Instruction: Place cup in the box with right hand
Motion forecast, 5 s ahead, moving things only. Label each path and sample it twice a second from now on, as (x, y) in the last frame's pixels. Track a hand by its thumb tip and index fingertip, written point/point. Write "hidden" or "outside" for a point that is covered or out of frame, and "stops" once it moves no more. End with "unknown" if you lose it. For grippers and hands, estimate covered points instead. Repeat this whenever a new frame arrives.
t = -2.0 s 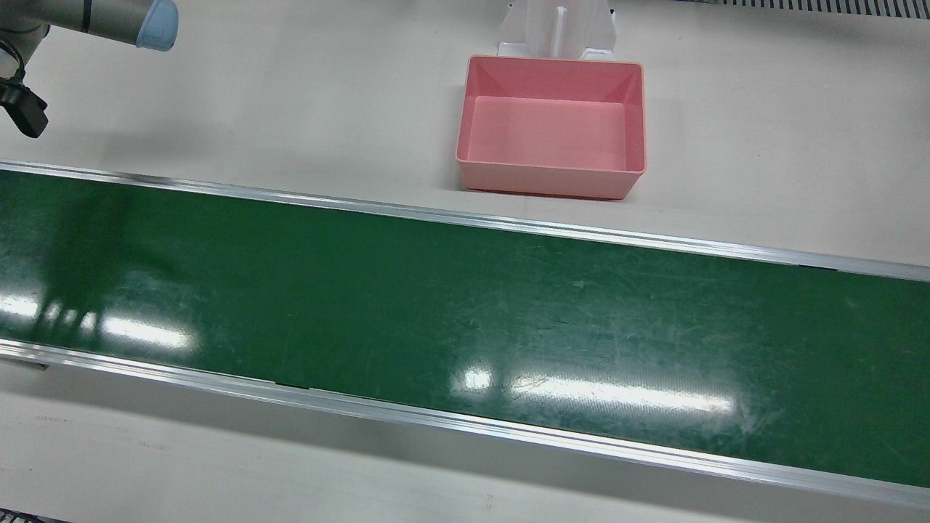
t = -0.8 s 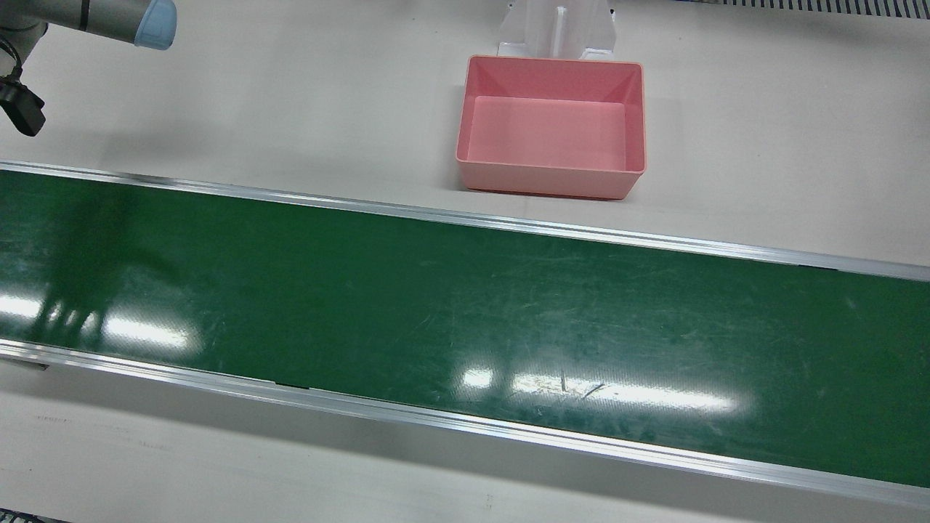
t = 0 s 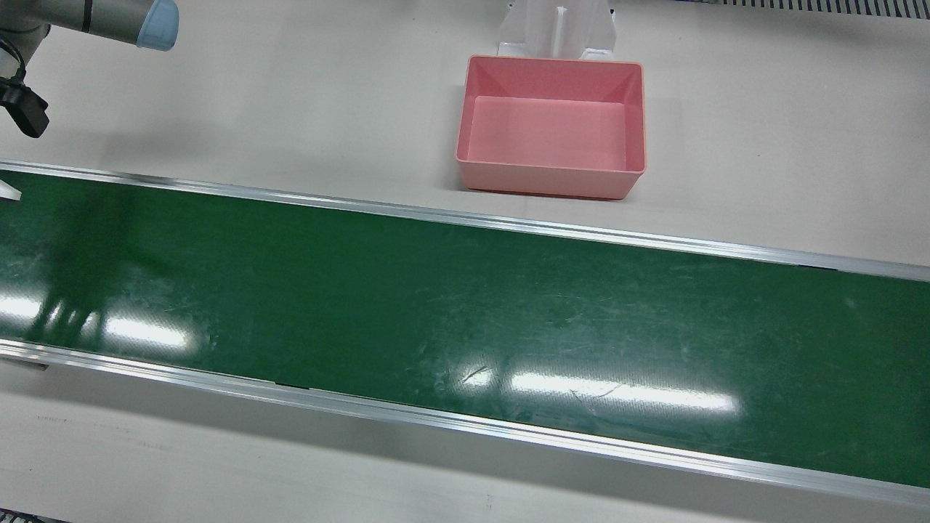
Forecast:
light blue plastic cup: hidden hidden hidden (770, 368) (688, 356) (609, 344) (533, 333) (455, 322) (378, 311) (306, 301) (241, 293)
white five-fingered robot hand: (19, 196)/(0, 276) (23, 197)/(0, 277) (28, 197)/(0, 278) (30, 197)/(0, 279) (29, 197)/(0, 279) (29, 199)/(0, 281) (29, 205)/(0, 286) (30, 213)/(0, 293) (31, 221)/(0, 301) (35, 226)/(0, 306) (40, 226)/(0, 308)

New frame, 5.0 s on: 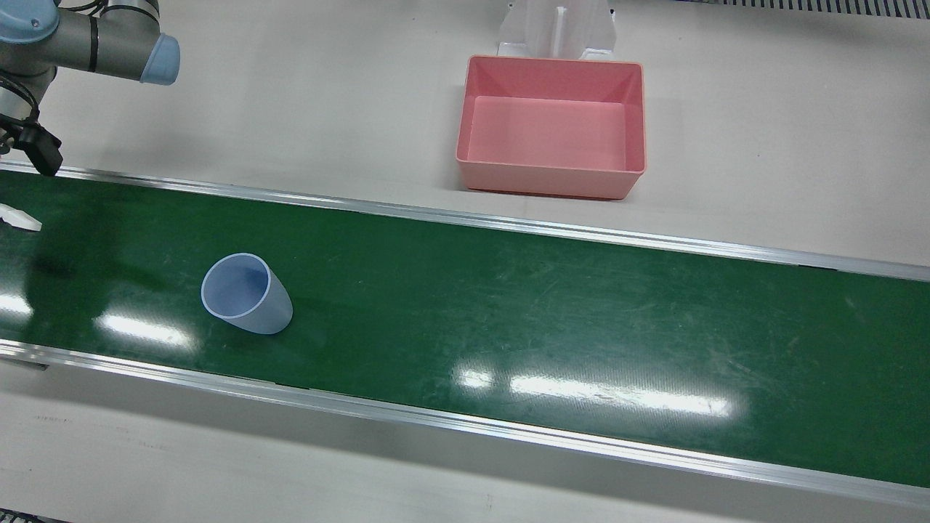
light blue plastic cup: (246, 293) (182, 285) (119, 276) (65, 267) (24, 257) (127, 193) (232, 127) (349, 62) (492, 22) (494, 57) (496, 92)
white five-fingered robot hand: (39, 227)/(0, 308) (54, 223)/(0, 308) (69, 219)/(0, 308) (73, 224)/(11, 307) (60, 242)/(40, 305) (152, 177)/(156, 241) (245, 110)/(273, 176) (352, 45)/(400, 110) (498, 3)/(550, 51) (504, 6)/(561, 53) (509, 8)/(572, 55)

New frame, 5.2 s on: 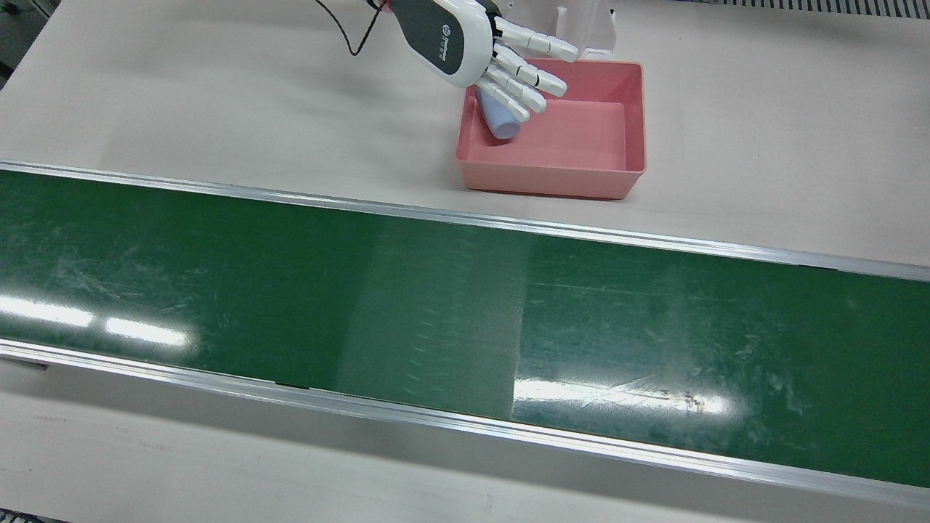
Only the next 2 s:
white five-fingered robot hand: (511, 9)/(577, 55) (391, 76)/(429, 125) outside outside outside

